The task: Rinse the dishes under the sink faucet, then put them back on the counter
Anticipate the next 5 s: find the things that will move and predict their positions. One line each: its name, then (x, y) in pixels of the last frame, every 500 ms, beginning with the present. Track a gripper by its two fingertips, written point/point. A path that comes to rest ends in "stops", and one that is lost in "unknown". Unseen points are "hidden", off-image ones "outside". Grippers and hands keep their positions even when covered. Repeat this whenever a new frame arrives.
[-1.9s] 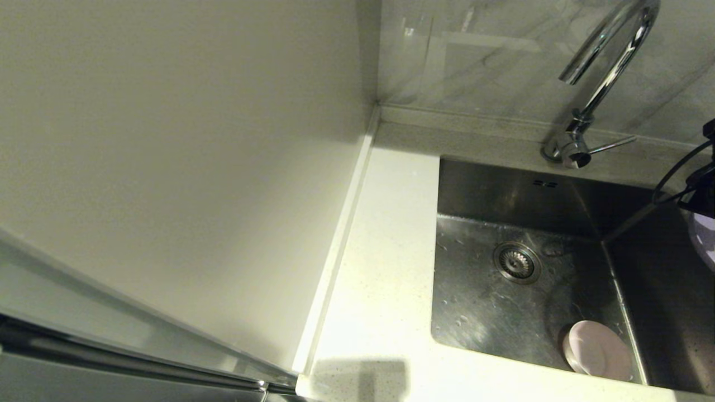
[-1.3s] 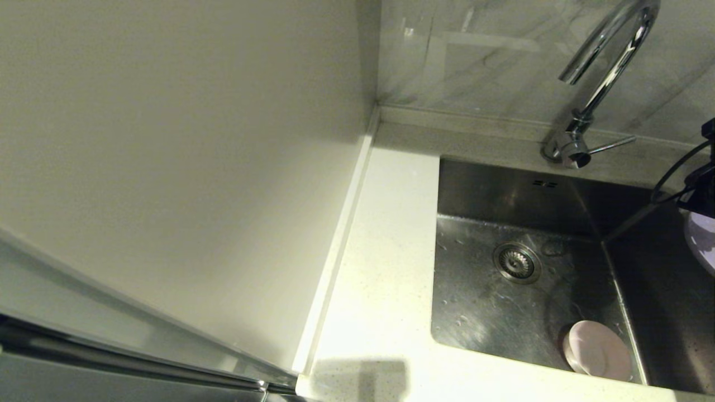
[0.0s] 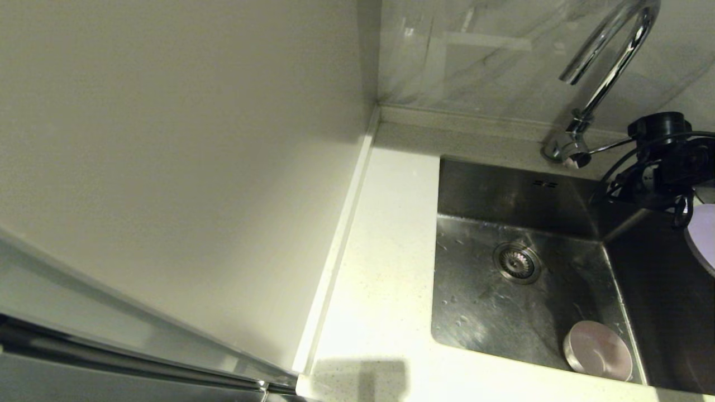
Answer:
robot's right gripper: (614, 200)/(669, 212) (627, 201)/(683, 213) (634, 198)/(692, 210) (600, 163)/(657, 168) (610, 214)/(674, 201) (637, 274)/(701, 258) (608, 320)/(660, 304) (612, 299)/(639, 270) (639, 309)/(656, 275) (649, 318)/(651, 280) (656, 346)/(647, 305)

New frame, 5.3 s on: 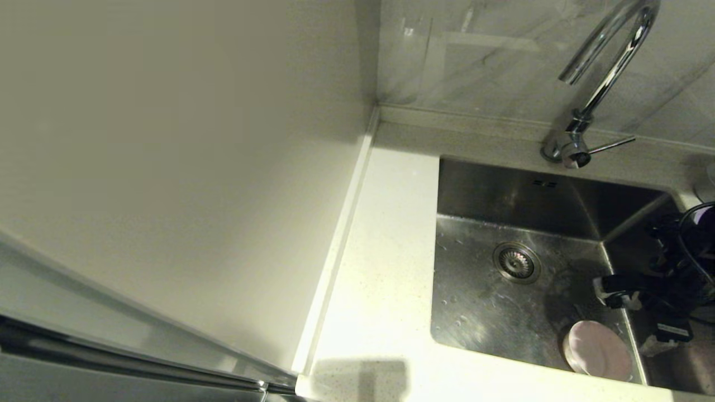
pink bowl: (598, 352) (598, 352) (598, 352) (598, 352) (592, 349) (578, 336) (567, 309) (563, 277) (582, 230) (632, 156) (711, 51)
robot's right gripper: (644, 354)/(632, 311) (602, 349)/(595, 309) (584, 345)/(581, 307) (582, 341)/(580, 311) (582, 327)/(581, 326) (581, 313)/(581, 312) (578, 293)/(578, 292) (584, 270)/(585, 270) (606, 231)/(607, 231) (666, 153)/(668, 152) outside

